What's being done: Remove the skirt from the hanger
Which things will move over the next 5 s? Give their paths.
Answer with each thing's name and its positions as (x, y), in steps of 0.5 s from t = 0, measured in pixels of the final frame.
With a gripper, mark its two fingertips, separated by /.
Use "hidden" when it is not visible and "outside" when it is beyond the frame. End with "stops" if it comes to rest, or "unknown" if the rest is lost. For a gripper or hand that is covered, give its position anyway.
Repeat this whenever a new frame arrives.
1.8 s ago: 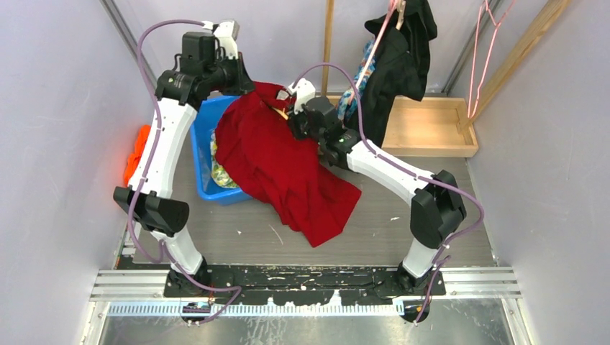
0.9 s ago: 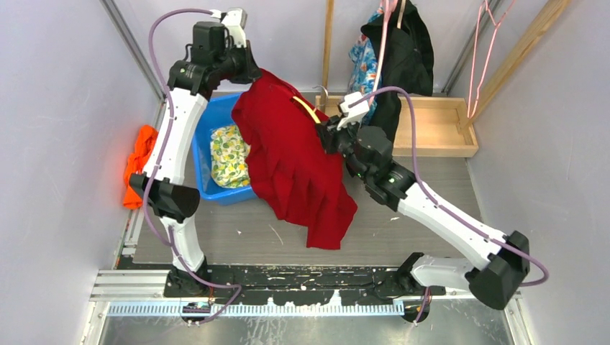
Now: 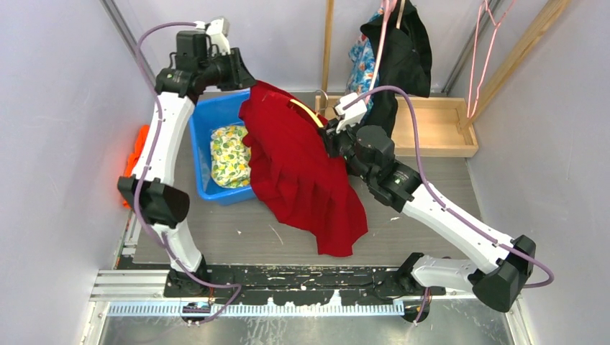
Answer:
red pleated skirt: (301, 167) (301, 163) (303, 164) (305, 161) (295, 147) (299, 150) (316, 153) (339, 145) (350, 134) (342, 146) (332, 158)
yellow hanger: (319, 122) (318, 116) (321, 117) (323, 114) (323, 111) (330, 113) (347, 110) (377, 94) (373, 91) (355, 98) (339, 105)
robot's left gripper: (248, 81)/(255, 81) (240, 78)/(258, 76) (249, 88)/(266, 84) (269, 86)/(270, 86) (248, 52)/(248, 52) (239, 69)/(240, 69) (243, 108)/(243, 108) (228, 104)/(228, 104) (215, 106)/(215, 106) (240, 57)/(246, 52) (275, 58)/(276, 52)
robot's right gripper: (321, 127)/(324, 126) (320, 123)/(324, 121) (324, 122)/(327, 120) (327, 121)/(330, 120) (327, 117)/(330, 116) (336, 119)/(339, 118) (339, 120)/(343, 119) (362, 111)/(365, 109) (396, 89)/(401, 88) (351, 113)/(355, 111) (340, 110)/(343, 108)

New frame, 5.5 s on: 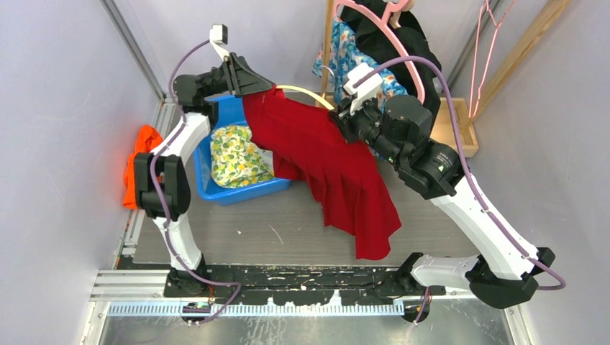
red pleated skirt: (326, 161) (316, 162) (307, 159) (274, 163) (277, 169) (279, 173) (281, 170) (282, 168) (281, 157) (278, 139) (265, 139)
yellow hanger: (327, 105) (317, 102) (311, 96) (280, 99) (267, 118) (255, 133) hidden hidden hidden hidden hidden
robot's left gripper: (277, 85)/(273, 84) (269, 106)/(267, 110) (262, 85)/(264, 88) (232, 96)/(240, 100) (242, 102)/(242, 102) (246, 124)/(252, 125) (243, 132)/(251, 133) (239, 129)/(247, 131) (246, 138)/(254, 140) (244, 128)/(244, 129) (223, 109)/(224, 109)
robot's right gripper: (332, 109)/(335, 106) (324, 109)/(327, 106) (318, 100)/(321, 97) (291, 106)/(294, 104) (270, 108)/(289, 94) (270, 109)/(289, 95) (283, 104)/(302, 91) (295, 105)/(314, 94) (297, 104)/(316, 94) (300, 109)/(318, 98) (297, 112)/(316, 100)

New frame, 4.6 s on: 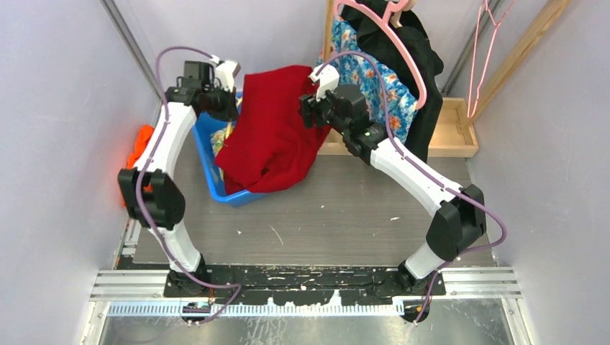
red pleated skirt: (274, 131) (261, 143) (251, 153) (254, 154) (257, 158) (260, 161) (268, 157) (278, 165) stops
yellow hanger: (232, 122) hidden hidden hidden hidden (227, 123) (233, 121) (239, 129) (243, 134) (239, 135) (242, 132)
robot's left gripper: (237, 117)/(238, 117) (215, 122)/(216, 123) (199, 125)/(199, 126) (214, 128)/(214, 128) (213, 125)/(214, 126) (221, 123)/(222, 124) (228, 116)/(229, 117) (246, 127)/(246, 127) (251, 130)/(252, 131) (249, 132)/(250, 133) (247, 135)/(248, 136)
robot's right gripper: (300, 111)/(318, 101) (295, 108)/(314, 95) (291, 102)/(310, 87) (287, 120)/(303, 104) (300, 120)/(301, 119) (314, 113)/(316, 112) (314, 109)/(316, 107) (283, 114)/(295, 100) (278, 116)/(289, 100) (275, 122)/(283, 111) (284, 116)/(285, 116)

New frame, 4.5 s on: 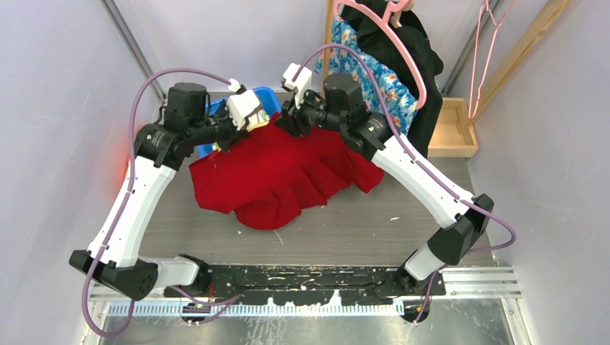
red pleated skirt: (283, 171) (282, 167) (280, 164) (276, 165) (270, 166) (259, 163) (244, 156) (250, 154) (256, 153) (264, 147) (275, 141)
yellow hanger: (238, 135) (243, 132) (247, 128) (236, 132) (223, 138) (214, 127) (208, 102) (212, 102) (217, 103) (223, 99) (234, 99)
blue floral garment: (372, 81) (372, 81) (372, 81) (372, 81) (372, 81) (372, 81) (372, 81) (370, 83) (369, 85) (372, 92) (376, 98)
robot's left gripper: (249, 132)/(250, 132) (247, 135)/(248, 136) (242, 129)/(243, 130) (228, 136)/(229, 137) (218, 142)/(219, 143) (208, 132)/(209, 132) (192, 106)/(194, 107) (187, 104)/(190, 105) (203, 108)/(206, 109) (225, 116)/(227, 116) (227, 106)/(229, 106)
robot's right gripper: (275, 122)/(281, 113) (286, 115)/(287, 115) (309, 103)/(310, 103) (309, 102)/(310, 102) (308, 102)/(309, 101) (305, 101)/(306, 100) (301, 92)/(302, 91) (301, 95)/(302, 95) (311, 82)/(312, 82) (318, 70)/(319, 70) (317, 59)/(318, 59)

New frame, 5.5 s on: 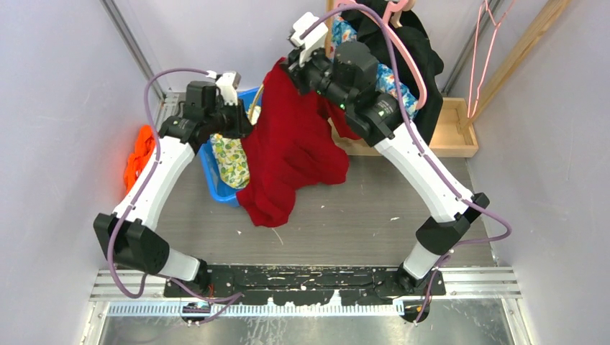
red pleated skirt: (294, 143) (288, 139) (273, 145) (253, 155) (266, 176) (274, 187) (273, 186) (272, 184) (267, 179) (261, 172) (260, 181)
yellow hanger: (252, 112) (245, 101) (229, 100) (207, 104) (255, 132) (275, 147) (275, 146) (275, 144) (272, 138) (267, 129) (272, 143)
robot's left gripper: (252, 129)/(254, 129) (257, 120)/(259, 120) (192, 97)/(196, 97) (191, 112)/(194, 111) (177, 96)/(178, 95) (226, 113)/(228, 112) (235, 129)/(236, 129) (239, 131)/(240, 130) (239, 132)/(240, 131) (264, 126)/(266, 126) (267, 129)/(275, 130)
robot's right gripper: (279, 65)/(280, 64) (271, 64)/(271, 63) (294, 70)/(295, 70) (304, 96)/(305, 95) (312, 113)/(315, 110) (297, 116)/(306, 108) (296, 144)/(305, 133) (297, 139)/(305, 130) (301, 133)/(301, 133) (292, 126)/(292, 126) (289, 112)/(289, 112)

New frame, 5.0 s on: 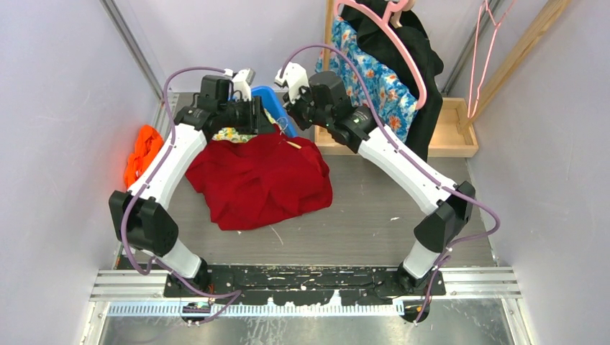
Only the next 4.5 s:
red pleated skirt: (260, 181) (261, 180) (260, 179) (260, 178) (260, 178) (260, 178) (259, 177) (262, 173) (269, 178) (274, 182)
robot's left gripper: (267, 129)/(275, 130) (252, 132)/(272, 133) (229, 137)/(254, 136) (229, 141)/(255, 140) (230, 142)/(255, 141) (231, 143)/(256, 142) (227, 142)/(253, 142) (231, 121)/(256, 121) (265, 120)/(284, 124) (272, 130)/(285, 138)
robot's right gripper: (289, 112)/(289, 112) (282, 128)/(287, 122) (289, 140)/(300, 130) (283, 143)/(295, 133) (279, 144)/(290, 135) (278, 153)/(286, 146) (284, 147)/(285, 146) (287, 131)/(289, 129) (293, 137)/(294, 134) (296, 137)/(298, 135)

